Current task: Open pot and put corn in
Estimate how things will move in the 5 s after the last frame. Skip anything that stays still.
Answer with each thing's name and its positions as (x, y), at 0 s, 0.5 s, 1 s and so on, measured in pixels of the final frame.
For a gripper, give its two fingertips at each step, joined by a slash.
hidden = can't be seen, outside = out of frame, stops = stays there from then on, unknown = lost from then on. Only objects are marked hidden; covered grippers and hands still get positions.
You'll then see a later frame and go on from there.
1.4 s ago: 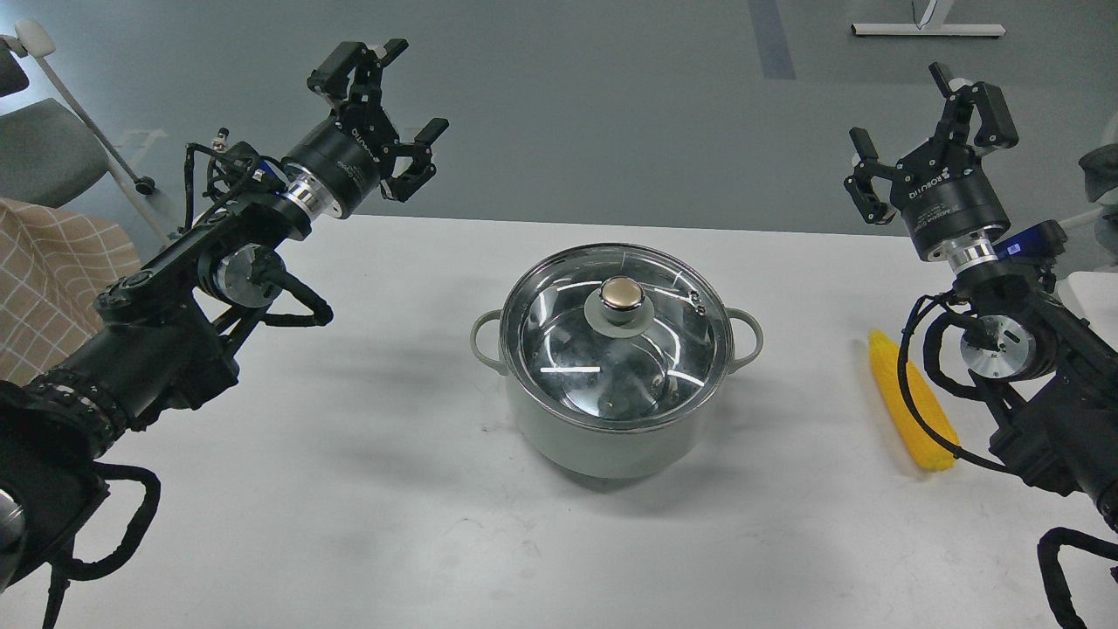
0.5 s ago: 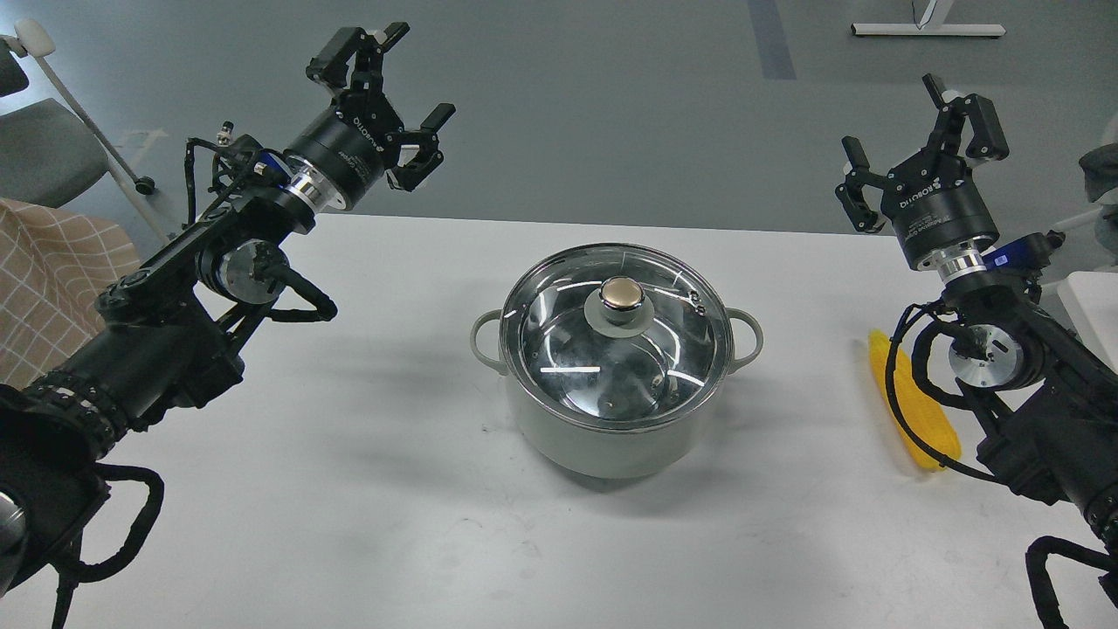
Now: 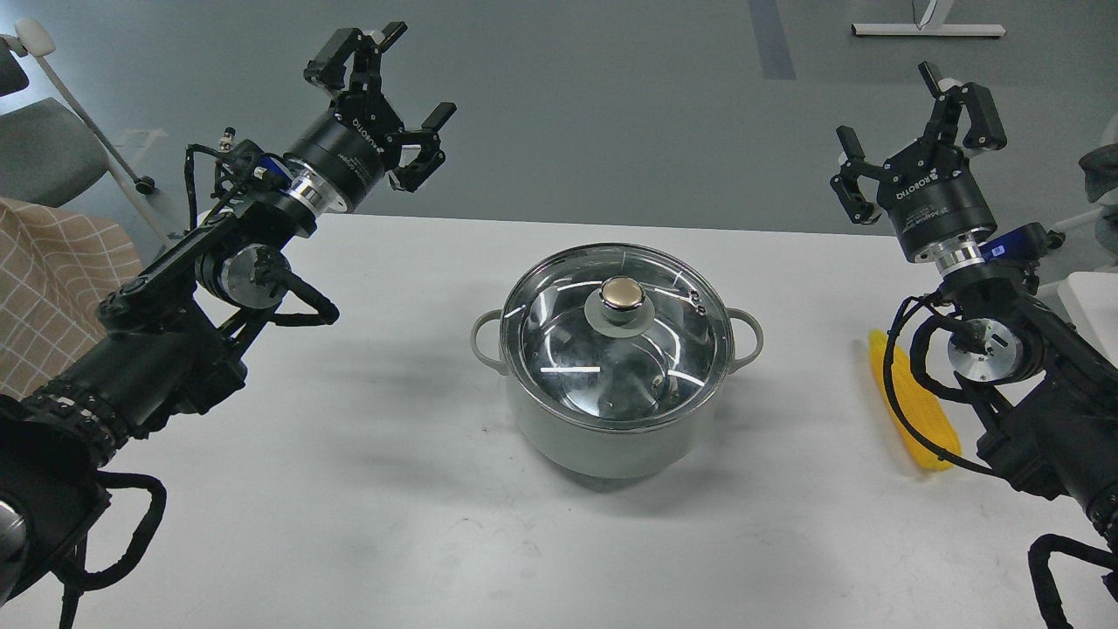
robot's left gripper: (398, 31)/(447, 104) (401, 35)/(449, 108) (370, 45)/(418, 115) (336, 24)/(394, 89) (347, 32)/(402, 97) (341, 25)/(397, 91) outside/(415, 56) outside/(504, 5) (624, 223)/(585, 153) (638, 303)/(607, 235) (653, 328)/(626, 271)
robot's right gripper: (918, 70)/(841, 129) (916, 74)/(841, 133) (953, 71)/(880, 131) (937, 72)/(870, 134) (913, 81)/(850, 142) (913, 80)/(850, 141) (916, 80)/(853, 142) (904, 86)/(844, 148) (901, 89)/(841, 151) (893, 97)/(834, 157) (890, 104)/(832, 164)

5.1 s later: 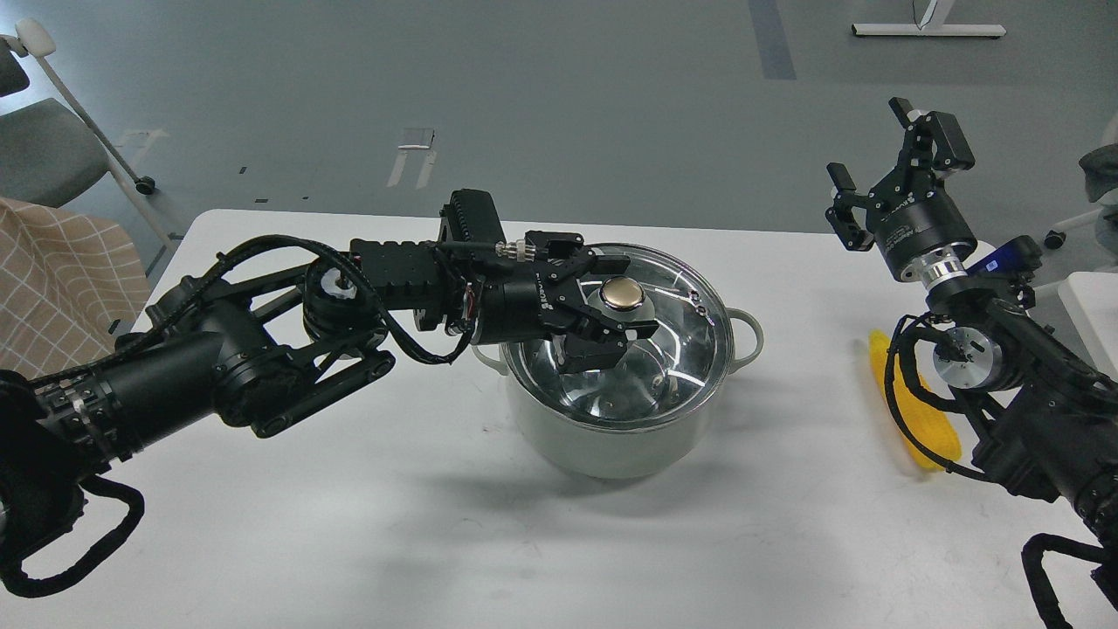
glass pot lid: (617, 332) (618, 333) (620, 334) (617, 309) (542, 235) (371, 213) (337, 279) (304, 345) (293, 372) (305, 378) (305, 381)
robot's left gripper: (652, 329)/(627, 273) (654, 324)/(632, 278) (652, 313)/(641, 290) (658, 294)/(647, 270) (581, 202)/(568, 175) (379, 196)/(362, 171) (276, 292)/(254, 272) (300, 337)/(278, 319) (311, 344)/(284, 324) (319, 348)/(288, 324) (323, 277)/(269, 248)
robot's right gripper: (890, 106)/(832, 166) (890, 108)/(832, 168) (891, 108)/(833, 168) (892, 108)/(834, 167) (894, 107)/(835, 167) (889, 107)/(831, 167) (887, 113)/(830, 173) (882, 124)/(827, 183) (883, 129)/(828, 187) (883, 129)/(828, 188) (892, 123)/(836, 182)

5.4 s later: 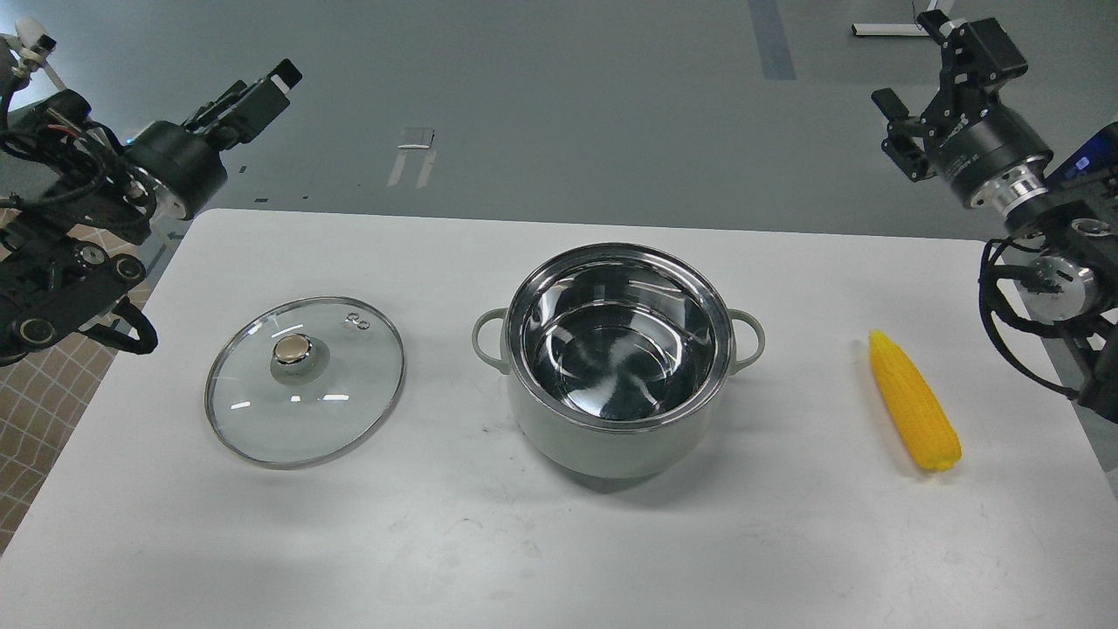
yellow corn cob: (914, 402) (914, 402) (914, 402) (914, 402) (914, 402) (907, 393) (862, 358) (758, 321) (658, 285) (638, 306) (625, 325)
robot's left gripper: (287, 61)/(250, 88) outside/(321, 52) outside/(383, 65) outside/(399, 66) outside/(399, 64) outside/(399, 68) outside/(401, 69) outside/(405, 65) outside/(409, 65) outside/(407, 63) outside/(405, 58)
robot's right gripper: (923, 13)/(880, 88) (908, 107)/(942, 143) (943, 296)/(1004, 289) (909, 370)/(966, 366) (873, 398)/(917, 395) (885, 399)/(896, 398) (882, 320)/(892, 318) (773, 195)/(784, 189) (647, 294)/(655, 284) (612, 323)/(620, 313) (605, 348)/(616, 335)

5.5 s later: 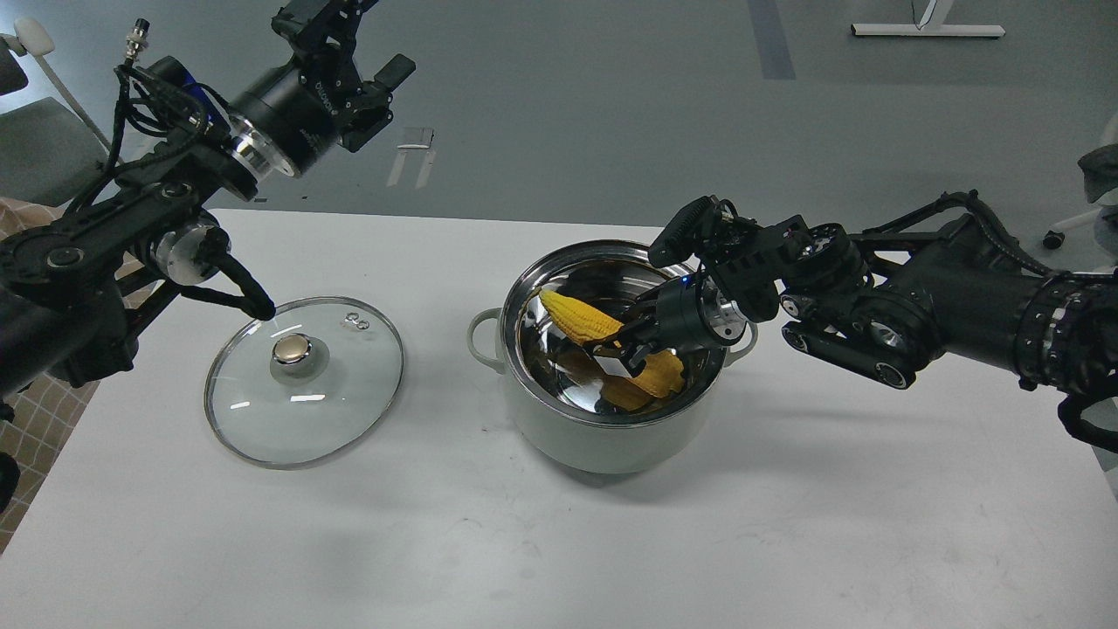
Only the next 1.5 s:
robot's right gripper: (594, 364)/(619, 334) (589, 369)/(625, 325) (583, 193)/(635, 166) outside

